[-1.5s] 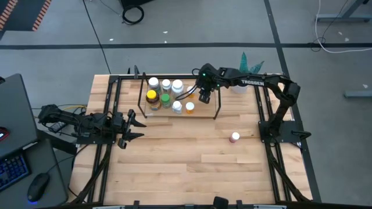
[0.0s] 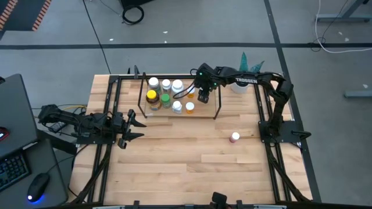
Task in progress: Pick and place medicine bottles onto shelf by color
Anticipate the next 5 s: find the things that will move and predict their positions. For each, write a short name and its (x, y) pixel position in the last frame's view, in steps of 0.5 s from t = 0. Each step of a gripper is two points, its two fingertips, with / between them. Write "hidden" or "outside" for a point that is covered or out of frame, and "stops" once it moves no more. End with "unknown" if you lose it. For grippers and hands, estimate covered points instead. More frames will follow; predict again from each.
robot's right gripper: (198, 95)/(200, 90) (198, 96)/(200, 88) (196, 95)/(199, 85) (211, 128)/(211, 118) (228, 137)/(232, 127) (231, 140)/(236, 130) (232, 140)/(236, 132) (230, 138)/(233, 133) (211, 140)/(213, 134) (197, 127)/(198, 120) (200, 112)/(201, 106)

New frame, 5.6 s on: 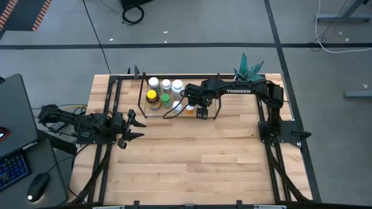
robot's right gripper: (200, 112)/(202, 103) (203, 101)/(206, 90) (214, 103)/(216, 92) (225, 112)/(226, 104) (226, 111)/(227, 103) stops

